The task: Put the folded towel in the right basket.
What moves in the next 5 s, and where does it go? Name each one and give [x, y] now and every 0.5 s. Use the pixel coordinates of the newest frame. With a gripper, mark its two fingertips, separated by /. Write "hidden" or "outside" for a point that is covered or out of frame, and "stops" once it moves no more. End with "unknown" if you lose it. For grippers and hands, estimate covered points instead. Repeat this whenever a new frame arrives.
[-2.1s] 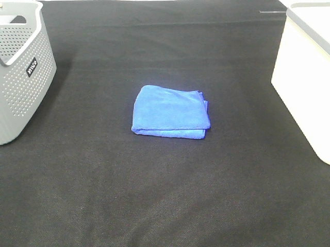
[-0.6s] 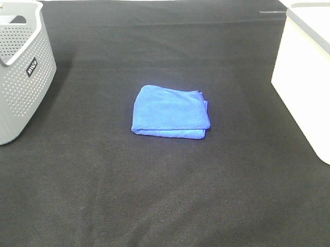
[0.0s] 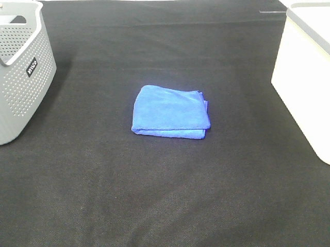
black robot gripper: outside outside outside outside outside outside [219, 62]/[263, 82] [181, 85]/[219, 98] [183, 98]/[217, 110] [188, 108]/[221, 120] [167, 107]/[204, 116]

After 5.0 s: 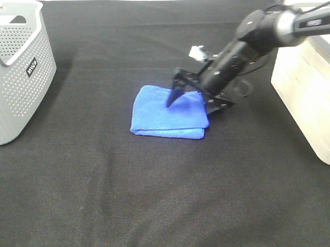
folded blue towel: [170, 112] [161, 114] [157, 123] [202, 46] [283, 2] hidden hidden hidden hidden hidden hidden
black robot gripper: [167, 107]/[204, 116] [167, 119]/[179, 121] [163, 125]/[170, 125] [195, 42]/[200, 43] outside outside outside outside outside outside outside

